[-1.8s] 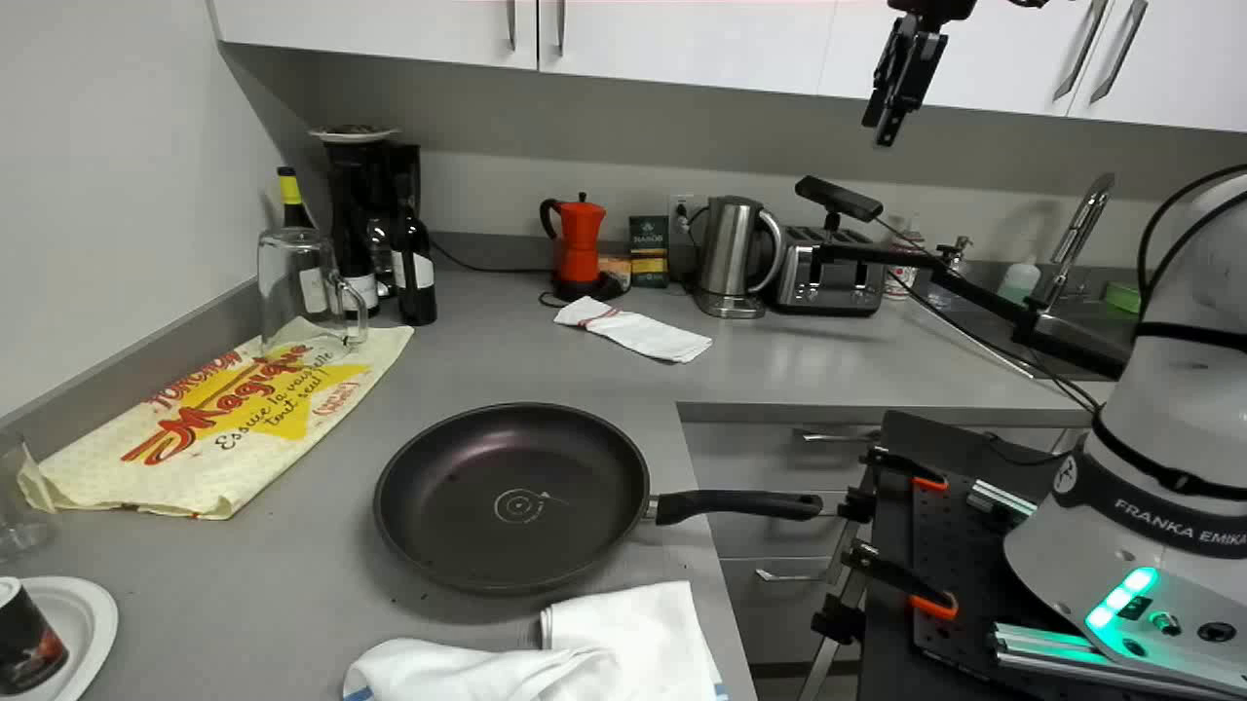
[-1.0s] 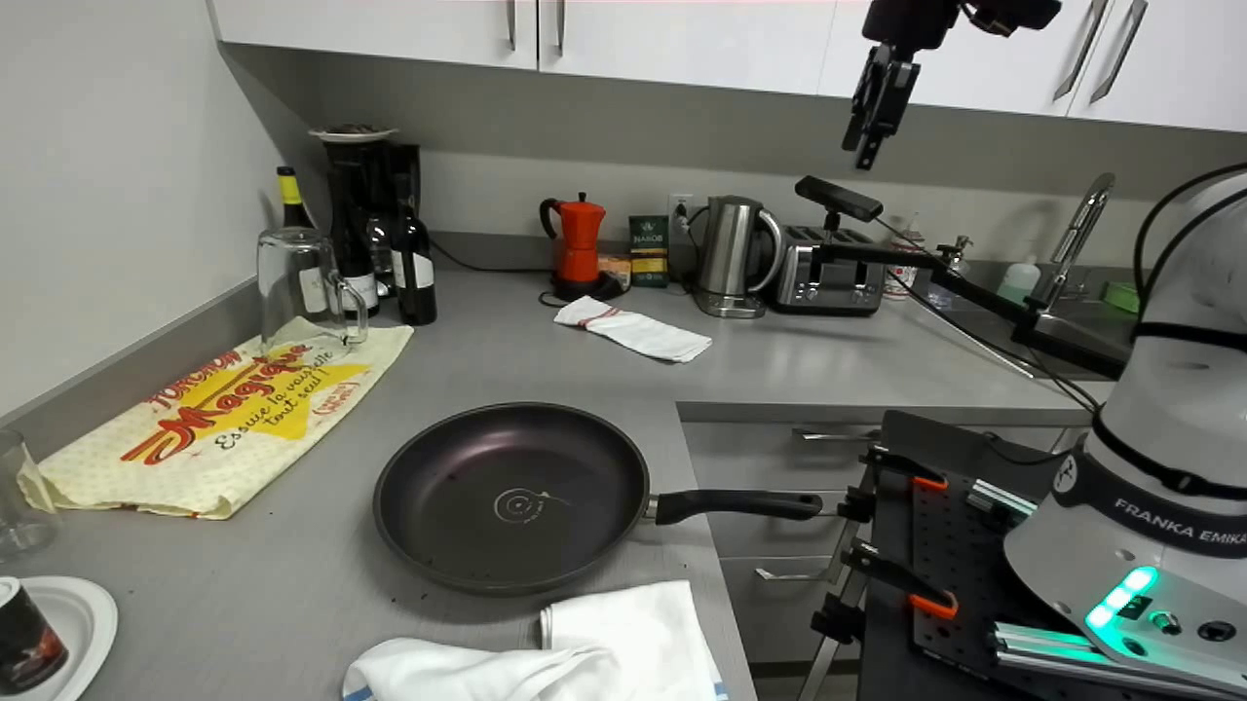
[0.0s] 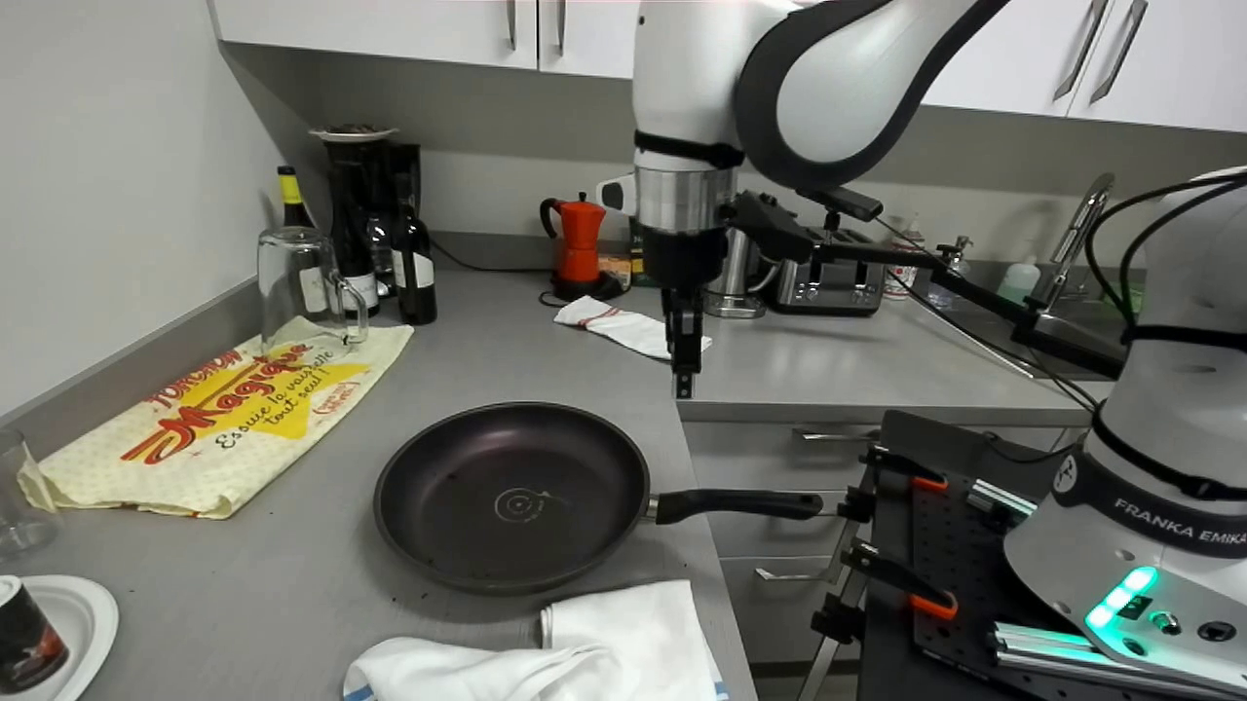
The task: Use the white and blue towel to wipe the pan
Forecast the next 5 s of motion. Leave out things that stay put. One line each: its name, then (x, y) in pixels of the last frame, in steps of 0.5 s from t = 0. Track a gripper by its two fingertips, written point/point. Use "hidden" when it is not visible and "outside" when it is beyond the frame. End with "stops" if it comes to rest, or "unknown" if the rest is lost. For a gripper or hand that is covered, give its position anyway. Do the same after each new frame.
white towel with blue stripes: (491, 680) (491, 680) (491, 680) (491, 680) (491, 680) (491, 680) (491, 680) (491, 681) (485, 682) (467, 663) (451, 566)
gripper: (676, 349)/(682, 393) (607, 410)/(598, 457) (570, 474)/(545, 530) (542, 547)/(510, 629) (518, 623)/outside (506, 639)/outside (505, 644)/outside (517, 671)/outside (514, 698)/outside (489, 680)/(488, 695) (467, 538)/(466, 550)

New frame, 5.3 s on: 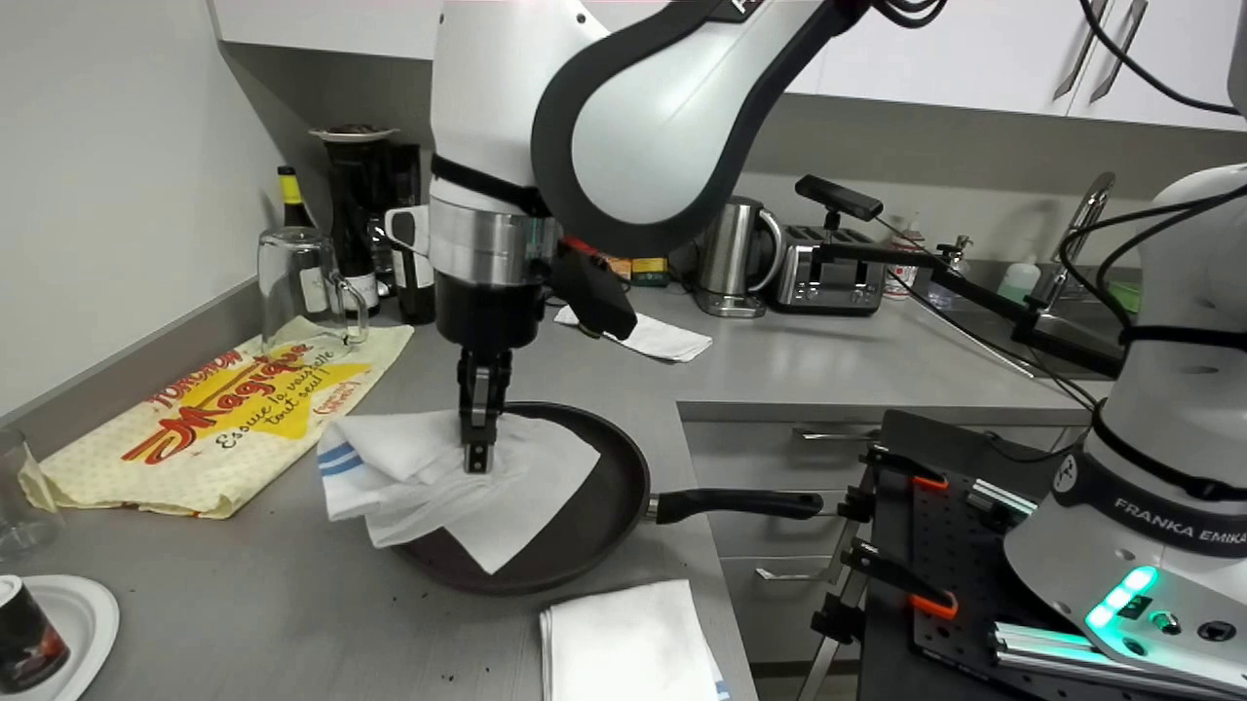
white towel with blue stripes: (460, 479) (524, 458) (550, 473) (557, 499) (554, 524) (549, 533) (546, 535) (544, 529) (537, 496) (522, 457) (510, 432)
gripper: (477, 461)/(476, 470) (536, 443)/(535, 449) (558, 459)/(556, 462) (565, 494)/(562, 497) (570, 526)/(568, 530) (574, 542)/(571, 546) (578, 549)/(576, 554) (572, 538)/(571, 544) (557, 492)/(557, 498) (539, 447)/(540, 454) (528, 425)/(529, 432)

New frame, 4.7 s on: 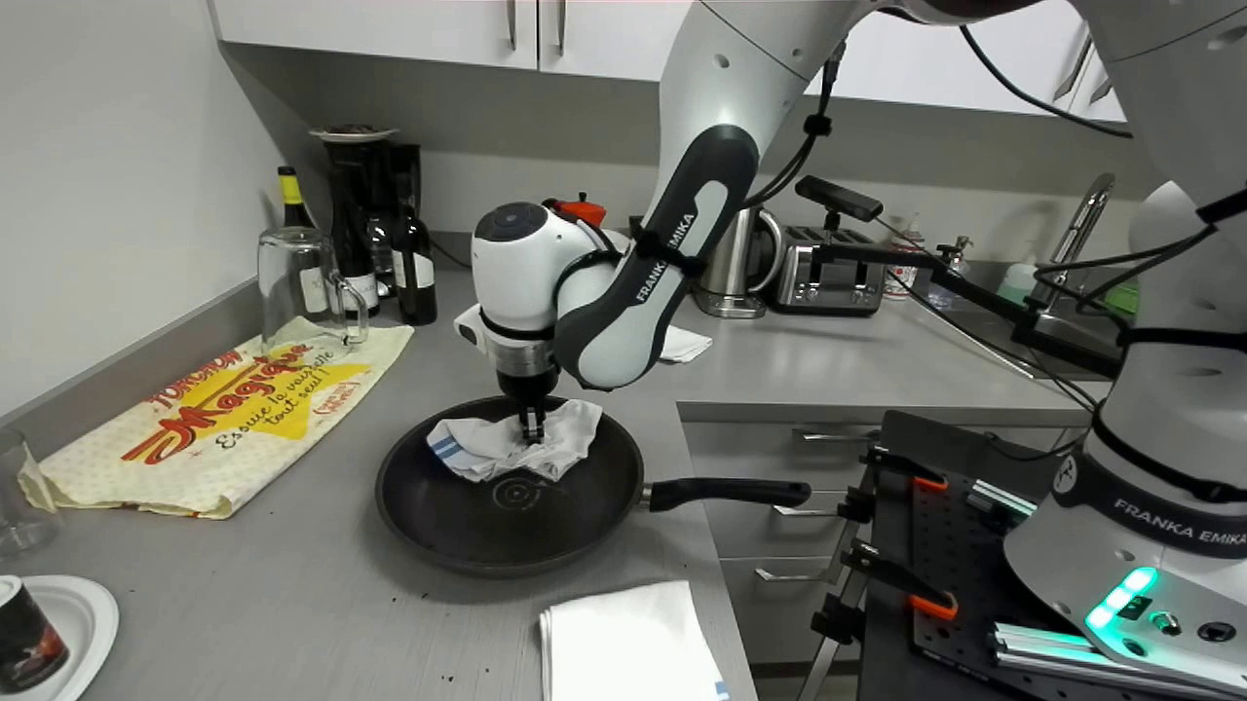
white towel with blue stripes: (514, 442) (505, 424) (488, 423) (465, 406) (467, 433) (481, 515) (486, 589) (489, 631) (488, 642) (487, 653) (512, 657)
gripper: (534, 435)/(534, 442) (524, 417)/(525, 425) (509, 407)/(510, 415) (475, 361)/(477, 370) (488, 397)/(489, 407) (520, 486)/(521, 498) (531, 565)/(533, 580) (533, 607)/(534, 623) (508, 620)/(507, 635) (496, 598)/(490, 656) (495, 531)/(488, 609)

